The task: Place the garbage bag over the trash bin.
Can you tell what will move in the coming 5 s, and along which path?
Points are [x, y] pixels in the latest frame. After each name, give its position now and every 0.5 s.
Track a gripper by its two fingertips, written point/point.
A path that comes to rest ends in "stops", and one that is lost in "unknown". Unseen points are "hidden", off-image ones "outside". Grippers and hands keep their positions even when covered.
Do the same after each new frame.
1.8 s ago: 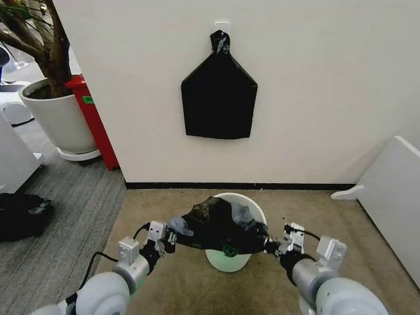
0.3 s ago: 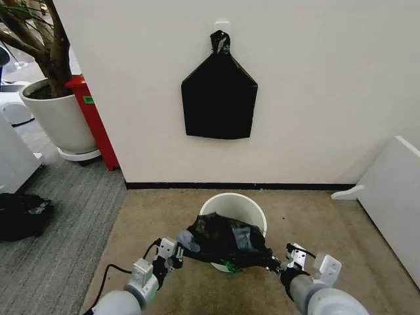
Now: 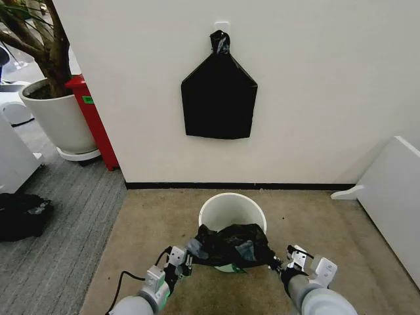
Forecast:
black garbage bag: [230, 247] [228, 236] [228, 231] [228, 229] [227, 237] [224, 239] stops
robot's left gripper: [195, 245]/[195, 245] [191, 228]/[191, 228] [192, 221]/[192, 221] [194, 221]/[194, 221] [193, 222]/[193, 222] [181, 220]/[189, 225] [172, 212]/[190, 229] [171, 207]/[190, 225] [170, 198]/[189, 214] [175, 199]/[192, 221] [171, 215]/[183, 238]
robot's right gripper: [270, 255]/[270, 255] [270, 238]/[270, 238] [267, 231]/[267, 231] [266, 234]/[266, 234] [261, 237]/[261, 237] [271, 244]/[265, 242] [288, 248]/[266, 250] [284, 234]/[258, 244] [292, 224]/[267, 230] [293, 227]/[267, 229] [290, 228]/[265, 230]

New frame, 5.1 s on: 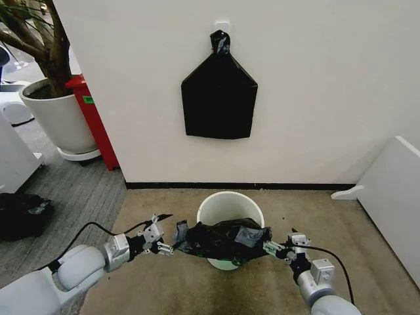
robot's left gripper: [171, 216]/[183, 240] [181, 212]/[193, 234] [190, 208]/[203, 230] [176, 204]/[189, 225] [181, 197]/[192, 222] [210, 205]/[220, 231] [207, 207]/[217, 232] [195, 196]/[207, 218] [208, 209]/[220, 233] [206, 214]/[217, 238] [200, 212]/[211, 235]

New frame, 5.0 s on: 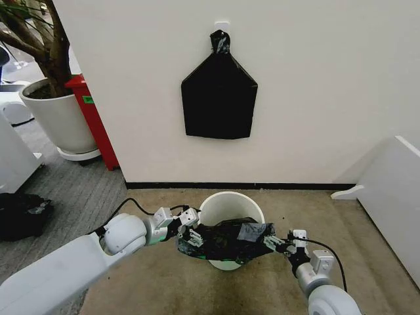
robot's left gripper: [200, 212]/[211, 235] [196, 207]/[208, 228] [190, 195]/[204, 214] [186, 194]/[200, 212] [186, 196]/[200, 215] [183, 188]/[199, 206] [177, 174]/[196, 189] [164, 172]/[187, 178] [149, 207]/[173, 205] [140, 225]/[164, 219] [136, 222]/[161, 215]
robot's right gripper: [289, 227]/[265, 226] [288, 225]/[264, 224] [290, 221]/[267, 220] [294, 226]/[270, 226] [293, 231]/[269, 231] [292, 225]/[268, 225] [290, 233]/[265, 231] [296, 204]/[269, 203] [280, 178]/[259, 184] [254, 177]/[240, 191] [244, 187]/[234, 202]

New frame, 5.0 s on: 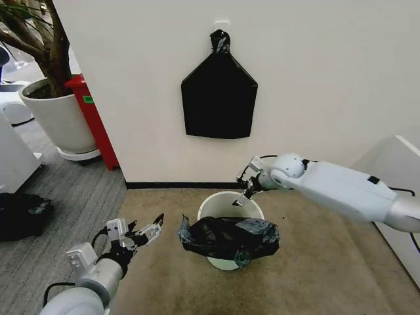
black garbage bag: [228, 239] [228, 239] [227, 238] [220, 234] [220, 219] [215, 200] [215, 200] [216, 207] [216, 212] [216, 216] [216, 217]
white trash bin: [230, 230] [230, 230] [229, 229] [226, 223] [231, 209] [232, 205] [235, 215] [236, 222] [236, 226] stops
robot's right gripper: [244, 187]/[234, 202] [242, 195]/[232, 209] [238, 200]/[234, 206] [235, 199]/[235, 199] [245, 186]/[245, 186] [255, 191]/[254, 191] [262, 209]/[262, 209] [262, 223]/[262, 223] [261, 227]/[261, 227] [265, 225]/[261, 223] [275, 209]/[259, 202]

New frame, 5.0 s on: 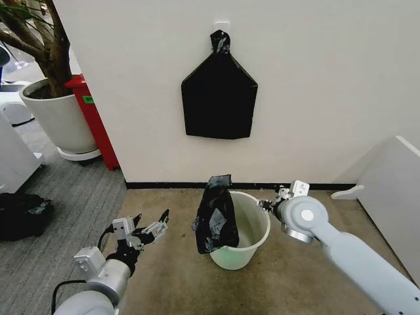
robot's left gripper: [140, 216]/[165, 210] [149, 193]/[173, 191] [150, 175]/[173, 175] [178, 187]/[200, 192] [188, 199]/[211, 202] [197, 210]/[220, 213] [193, 218]/[215, 220] [196, 211]/[219, 212] [199, 217]/[221, 218] [199, 220]/[220, 220] [197, 220]/[219, 221]
robot's right gripper: [275, 209]/[259, 202] [272, 202]/[248, 198] [258, 208]/[233, 206] [263, 210]/[237, 208] [264, 216]/[239, 212] [266, 219]/[241, 215] [268, 218]/[243, 214] [268, 217]/[243, 213] [270, 218]/[246, 213] [272, 217]/[247, 213] [256, 209]/[234, 204]

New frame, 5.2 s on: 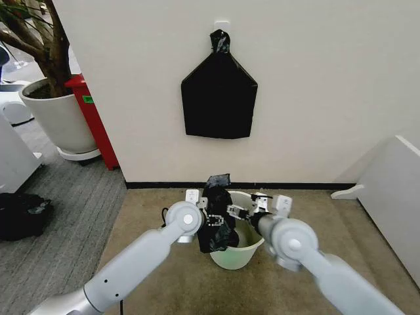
black garbage bag: [218, 215] [218, 215] [218, 214] [220, 214] [221, 213] [221, 213] [222, 214] [222, 215] [221, 200] [220, 186] [224, 183]
white trash bin: [236, 229] [236, 229] [236, 229] [236, 229] [236, 229] [236, 230] [236, 232] [236, 233] [232, 213] [228, 194] [225, 188]
robot's left gripper: [198, 220]/[220, 220] [200, 220]/[222, 221] [199, 220]/[221, 221] [198, 220]/[220, 220] [199, 220]/[220, 220] [196, 223]/[218, 223] [203, 223]/[214, 223] [207, 226]/[207, 226] [202, 221]/[202, 221] [198, 190]/[198, 190] [194, 180]/[194, 180]
robot's right gripper: [250, 210]/[228, 205] [246, 213]/[225, 204] [240, 215]/[228, 210] [236, 209]/[236, 208] [241, 200]/[241, 200] [245, 199]/[245, 199] [245, 198]/[245, 198] [246, 203]/[246, 203] [249, 196]/[249, 196] [255, 179]/[255, 179] [278, 174]/[278, 174]

